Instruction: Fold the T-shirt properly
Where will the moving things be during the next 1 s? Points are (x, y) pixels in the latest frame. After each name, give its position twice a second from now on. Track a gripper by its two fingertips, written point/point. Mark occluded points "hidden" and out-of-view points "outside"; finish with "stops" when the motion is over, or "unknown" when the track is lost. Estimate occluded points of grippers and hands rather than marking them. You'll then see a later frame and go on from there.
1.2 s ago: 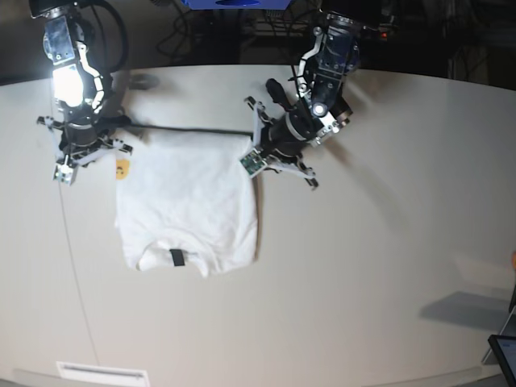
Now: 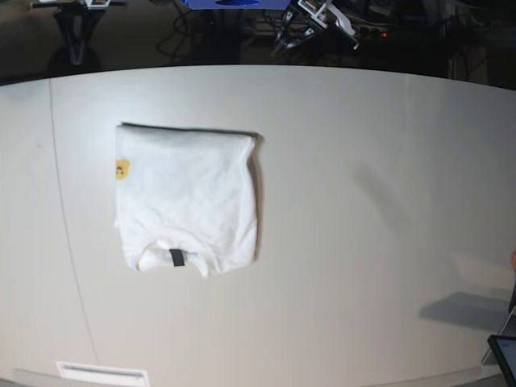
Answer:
robot's left gripper: (277, 54)/(277, 54) (287, 4)/(287, 4) outside
robot's right gripper: (76, 62)/(76, 62) (122, 2)/(122, 2) (140, 21)/(139, 21)

